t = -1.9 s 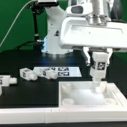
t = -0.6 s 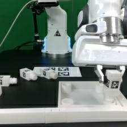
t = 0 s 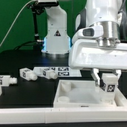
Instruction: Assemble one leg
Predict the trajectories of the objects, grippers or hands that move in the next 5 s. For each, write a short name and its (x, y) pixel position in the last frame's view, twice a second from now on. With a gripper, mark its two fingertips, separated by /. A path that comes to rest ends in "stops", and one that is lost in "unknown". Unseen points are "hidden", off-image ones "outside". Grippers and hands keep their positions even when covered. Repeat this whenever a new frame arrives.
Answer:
white table leg with tags: (108, 88) (106, 88) (106, 88) (106, 88) (107, 88) (107, 88) (110, 89) (111, 89) (112, 89) stops
white square tabletop: (84, 94) (84, 94) (84, 94) (84, 94) (84, 94) (84, 94) (86, 95) stops
gripper: (103, 86)/(112, 86) (99, 86)/(116, 86) (90, 78)/(114, 78) (91, 80)/(116, 80) (96, 83)/(121, 83) (103, 82)/(114, 83) (104, 84)/(114, 85) (102, 84)/(108, 86) (105, 79)/outside (104, 80)/outside (106, 83)/(125, 84)

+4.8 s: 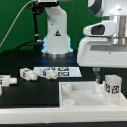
gripper: (103, 83)/outside (109, 83)/(121, 84) (109, 83)/(119, 86) (109, 83)/(114, 87) (104, 81)/(125, 87) (100, 84)/(126, 86) (108, 85)/(119, 86) (106, 84)/(116, 87) (107, 84)/(110, 87) (102, 82)/(116, 87) (98, 83)/(121, 87)

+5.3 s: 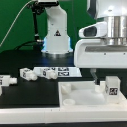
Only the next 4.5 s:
gripper: (101, 84)/(126, 85) (106, 85)/(119, 86) (106, 84)/(115, 86) (110, 83)/(112, 86) (107, 83)/(121, 87) (105, 83)/outside (103, 86)/(125, 87) (107, 85)/(117, 87) (111, 84)/(114, 88) (111, 84)/(112, 88)

